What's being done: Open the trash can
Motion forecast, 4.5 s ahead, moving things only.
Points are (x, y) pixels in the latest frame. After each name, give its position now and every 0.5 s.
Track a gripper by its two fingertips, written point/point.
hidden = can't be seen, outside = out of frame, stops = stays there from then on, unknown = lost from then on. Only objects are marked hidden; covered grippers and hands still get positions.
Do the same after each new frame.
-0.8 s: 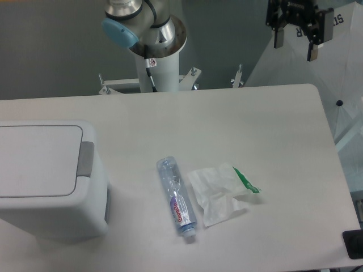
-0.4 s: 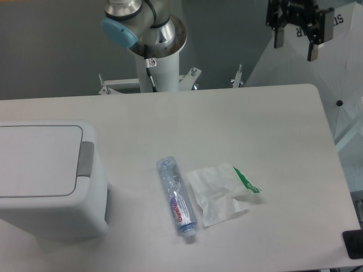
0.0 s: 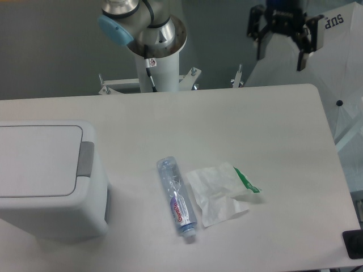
gripper: (303, 66)/(265, 57) (252, 104)/(208, 98) (195, 135)/(150, 129) (149, 157)/(103, 153) (141, 161)/(96, 158) (138, 164)/(94, 161) (138, 166)/(94, 164) (138, 167)/(95, 164) (138, 166)/(94, 163) (170, 162)/(123, 161)

